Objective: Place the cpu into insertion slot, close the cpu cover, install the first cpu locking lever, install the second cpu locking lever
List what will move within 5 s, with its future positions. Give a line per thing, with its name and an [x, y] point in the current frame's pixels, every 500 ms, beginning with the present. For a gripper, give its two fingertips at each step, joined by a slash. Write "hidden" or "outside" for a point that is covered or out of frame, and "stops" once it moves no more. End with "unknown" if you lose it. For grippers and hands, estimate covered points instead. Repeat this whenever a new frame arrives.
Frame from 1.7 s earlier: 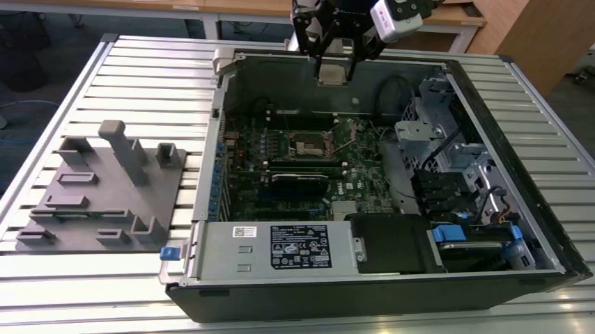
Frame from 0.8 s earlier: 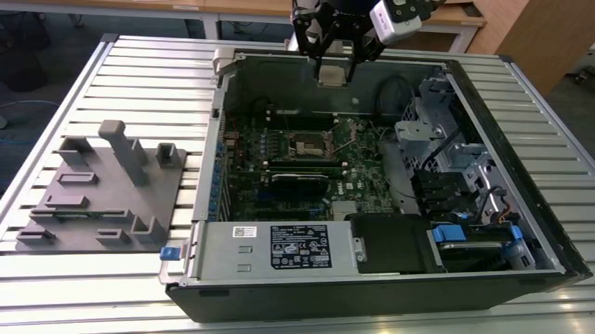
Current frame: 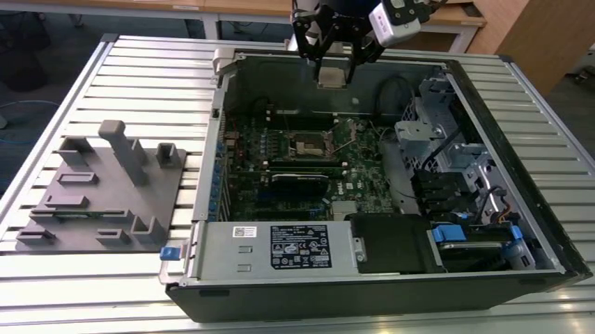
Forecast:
silver CPU chip: [332, 78] [331, 79] [331, 79] [331, 80] [331, 82] [330, 84] [330, 85] [329, 87] [329, 90] [328, 93] [328, 96]
gripper: [343, 89]/[317, 88] [343, 89]/[317, 88] [343, 90]/[317, 89] [343, 90]/[317, 89] [343, 92]/[317, 91] [342, 94]/[316, 92] [342, 94]/[316, 93] [342, 97]/[316, 96] [341, 100]/[315, 99] [340, 103]/[315, 102] [340, 106]/[314, 104]

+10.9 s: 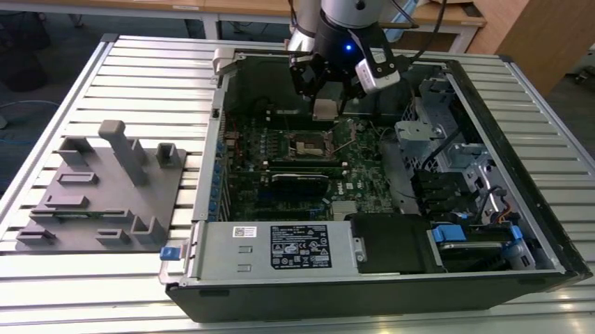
silver CPU chip: [324, 109] [324, 110] [324, 111] [324, 111] [323, 113] [322, 115] [321, 116] [320, 118] [319, 119] stops
gripper: [337, 118]/[313, 117] [337, 118]/[312, 117] [336, 118]/[312, 117] [336, 119]/[312, 118] [334, 121]/[310, 120] [332, 124]/[309, 123] [332, 124]/[309, 123] [332, 126]/[308, 125] stops

